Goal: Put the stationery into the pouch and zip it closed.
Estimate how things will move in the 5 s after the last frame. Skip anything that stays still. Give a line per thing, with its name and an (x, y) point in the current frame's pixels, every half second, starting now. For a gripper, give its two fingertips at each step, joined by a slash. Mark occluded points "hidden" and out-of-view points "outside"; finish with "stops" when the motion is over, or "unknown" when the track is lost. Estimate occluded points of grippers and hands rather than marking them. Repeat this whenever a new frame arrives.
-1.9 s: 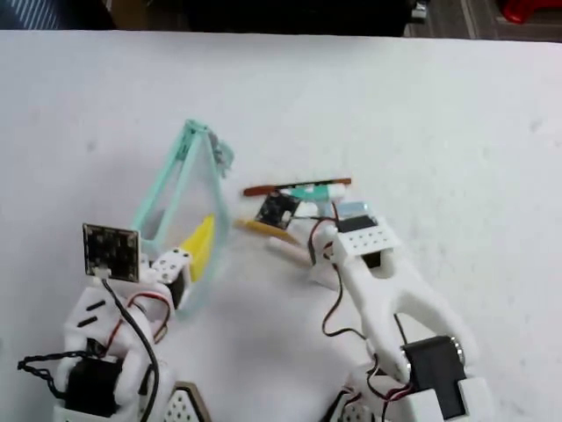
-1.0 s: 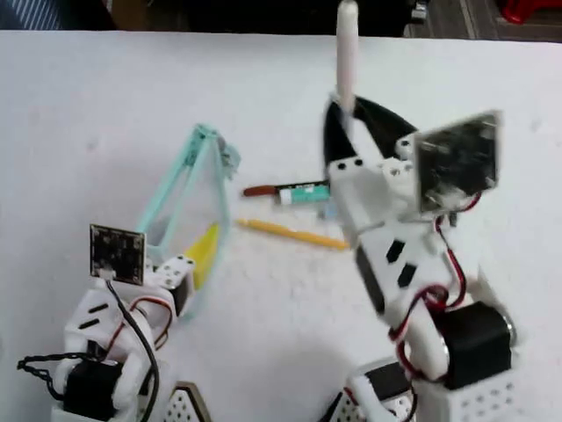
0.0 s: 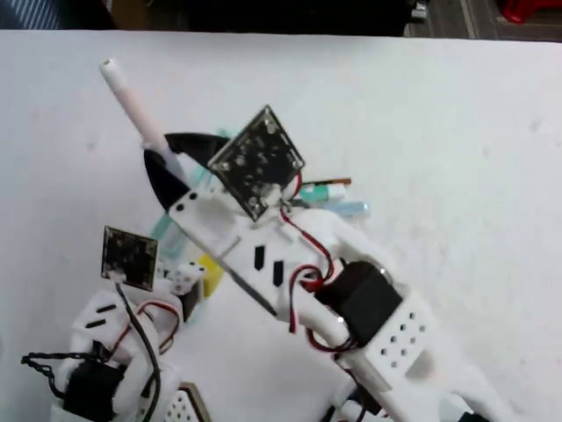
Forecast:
pale pink pen: (146, 124) (175, 161) (202, 186) hidden hidden hidden hidden hidden hidden hidden hidden
left gripper: (186, 220)/(234, 231) (186, 220)/(234, 231) (186, 220)/(234, 231) (186, 220)/(234, 231) (172, 216)/(220, 226) stops
right gripper: (145, 149)/(165, 135) (168, 178)/(188, 164) (181, 190)/(227, 142) (215, 148)/(271, 105) (297, 225)/(332, 188) (289, 233)/(321, 201) (280, 245)/(309, 210) (281, 246)/(308, 213) (282, 247)/(308, 217) (285, 246)/(307, 219) (289, 244)/(307, 220)

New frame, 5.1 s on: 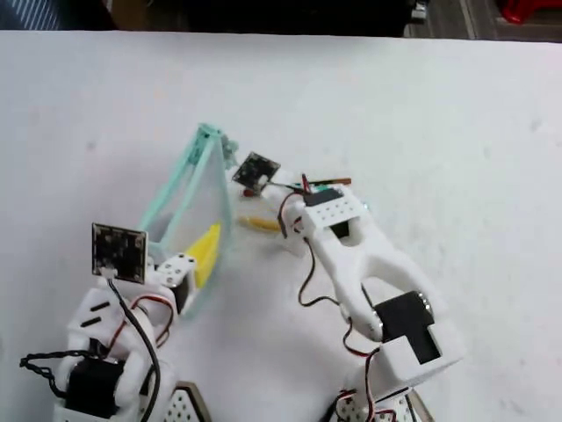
yellow pen: (292, 234) (294, 236) (298, 239) (307, 225) (332, 179) (320, 189) (320, 195) (337, 180) (284, 114) (208, 72) (143, 92)
left gripper: (172, 215)/(220, 223) (172, 215)/(220, 223) (172, 215)/(220, 223) (172, 214)/(220, 223) (174, 211)/(222, 220) (174, 209)/(223, 218) (174, 209)/(223, 218) (174, 209)/(223, 218) (174, 209)/(232, 221) stops
right gripper: (290, 244)/(307, 220) (294, 244)/(304, 229) (297, 245)/(305, 233) (311, 239)/(321, 231) (334, 204)/(346, 200) (322, 213)/(335, 208) (322, 219)/(335, 214) (335, 204)/(350, 200) (278, 145)/(297, 137) (205, 105)/(224, 95) (145, 116)/(162, 107)

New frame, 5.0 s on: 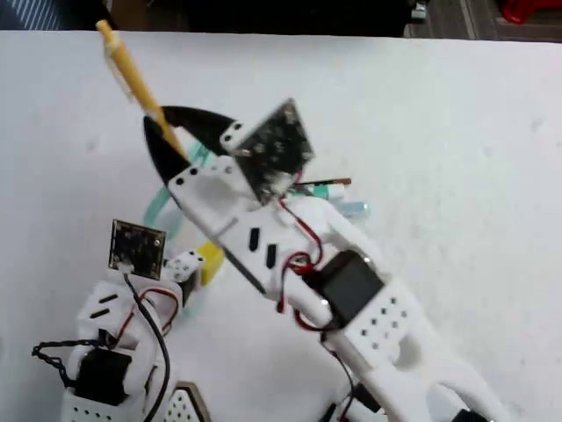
teal mesh zipper pouch: (192, 214) (191, 214) (192, 214) (192, 214) (192, 214) (186, 213) (178, 212) (173, 211) (173, 211) (173, 211) (179, 212)
yellow pen: (143, 92) (155, 131) hidden hidden hidden hidden hidden (189, 200) (189, 200) (189, 200) (194, 202)
brown and black marker: (297, 186) (297, 186) (297, 186) (297, 186) (297, 186) (297, 186) (297, 186) (297, 186) (299, 184) (310, 172) (325, 141)
green and white glue stick: (312, 193) (312, 193) (312, 193) hidden (312, 193) (312, 193) (312, 193) hidden hidden (302, 219) (302, 219)
light blue eraser: (345, 209) (345, 209) (345, 209) hidden (345, 209) (345, 209) (345, 209) (345, 209) (346, 213) (349, 229) (350, 236)
left gripper: (177, 209)/(234, 224) (177, 209)/(234, 224) (177, 209)/(234, 224) (177, 209)/(234, 224) (177, 209)/(234, 224) (165, 207)/(218, 218) (151, 205)/(201, 211) (141, 204)/(194, 210) (140, 204)/(193, 210) (140, 204)/(194, 210) (155, 207)/(214, 219)
right gripper: (145, 116)/(162, 107) (159, 154)/(175, 145) (173, 167)/(213, 133) (249, 103)/(288, 79) (323, 93)/(355, 81) (321, 110)/(351, 100) (300, 139)/(330, 126) (284, 190)/(306, 165) (288, 198)/(304, 174) (297, 178)/(307, 163) (308, 138)/(317, 126)

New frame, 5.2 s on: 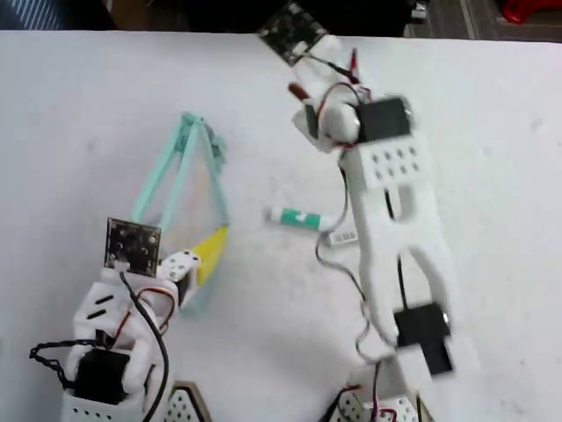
teal mesh zipper pouch: (183, 213) (191, 219) (191, 219) (191, 219) (192, 219) (193, 219) (188, 218) (186, 218) (183, 217) (179, 216) (195, 216)
brown and black marker: (332, 123) (278, 105) (203, 92) (186, 128) (181, 176) (176, 224) (164, 226) (162, 227) hidden hidden (184, 227)
green and white glue stick: (302, 219) (302, 219) hidden hidden hidden hidden (302, 219) (302, 219) hidden hidden (292, 104)
left gripper: (164, 209)/(227, 225) (174, 222)/(234, 240) (174, 222)/(234, 240) (174, 222)/(235, 240) (175, 222)/(236, 239) (176, 222)/(237, 239) (166, 218)/(229, 233) (163, 217)/(227, 231) (160, 217)/(224, 230) (155, 216)/(220, 229) (178, 218)/(242, 238)
right gripper: (312, 116)/(323, 104) (252, 93)/(277, 84) (176, 79)/(204, 70) (179, 97)/(213, 78) (199, 125)/(241, 91) (219, 152)/(269, 105) (295, 168)/(329, 138) (306, 211)/(330, 183) (302, 224)/(320, 199) (299, 229)/(309, 209) (281, 130)/(303, 114)

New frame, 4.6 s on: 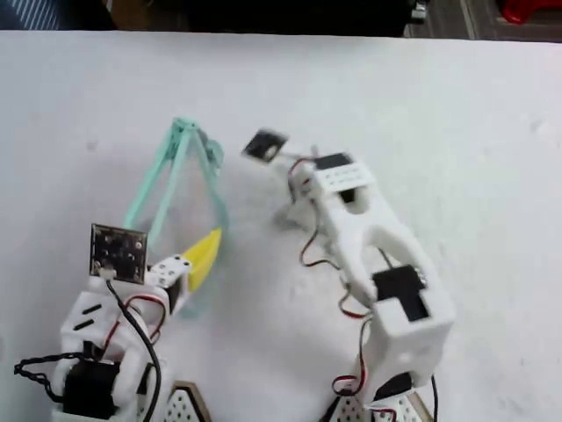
teal mesh zipper pouch: (179, 216) (198, 216) (209, 222) (207, 217) (204, 212) (200, 213) (194, 216) (191, 218) stops
brown and black marker: hidden (184, 227) (200, 229) hidden hidden hidden hidden hidden hidden hidden hidden
green and white glue stick: hidden (292, 104) (220, 137) (206, 150) (193, 163) hidden hidden hidden hidden hidden hidden
light blue eraser: hidden hidden hidden hidden (350, 236) hidden hidden hidden hidden (350, 241) (356, 215)
left gripper: (155, 216)/(220, 229) (184, 218)/(247, 240) (192, 229)/(250, 251) (178, 227)/(239, 247) (164, 225)/(227, 242) (160, 221)/(222, 234) (157, 216)/(219, 226) (155, 213)/(216, 222) stops
right gripper: (303, 221)/(314, 203) (276, 107)/(300, 92) (195, 135)/(227, 118) (183, 148)/(211, 131) (170, 160)/(196, 143) (200, 156)/(237, 132) (240, 149)/(291, 116) (275, 156)/(329, 125) (302, 186)/(343, 175) (330, 217)/(357, 225) (348, 204)/(368, 219)

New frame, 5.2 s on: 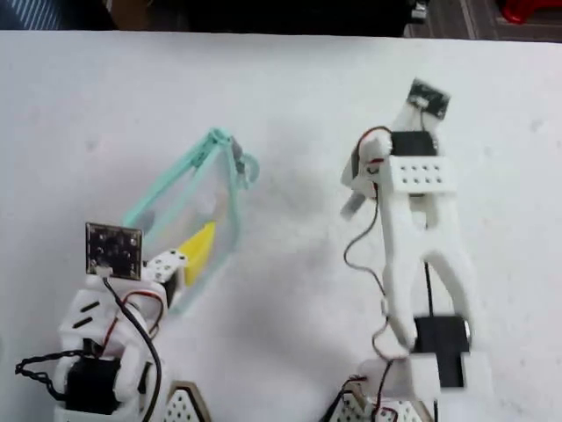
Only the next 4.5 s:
teal mesh zipper pouch: (189, 217) (201, 218) (203, 218) (202, 218) (207, 221) (213, 219) (204, 201) (195, 183) (213, 180) (213, 180)
light blue eraser: (360, 198) (283, 148) (219, 147) (187, 161) (194, 182) (203, 201) hidden hidden hidden hidden
left gripper: (153, 213)/(214, 222) (175, 222)/(234, 239) (180, 224)/(238, 243) (180, 224)/(238, 243) (181, 225)/(238, 244) (179, 223)/(231, 240) (172, 214)/(213, 225) (165, 206)/(194, 211) (186, 200)/(215, 216) (190, 200)/(220, 215)
right gripper: (353, 187)/(372, 201) (265, 145)/(302, 135) (201, 147)/(233, 131) (171, 163)/(196, 145) (179, 183)/(201, 166) (197, 196)/(224, 177) (222, 180)/(262, 161) (247, 164)/(300, 144) (224, 160)/(247, 138) (182, 178)/(209, 160)

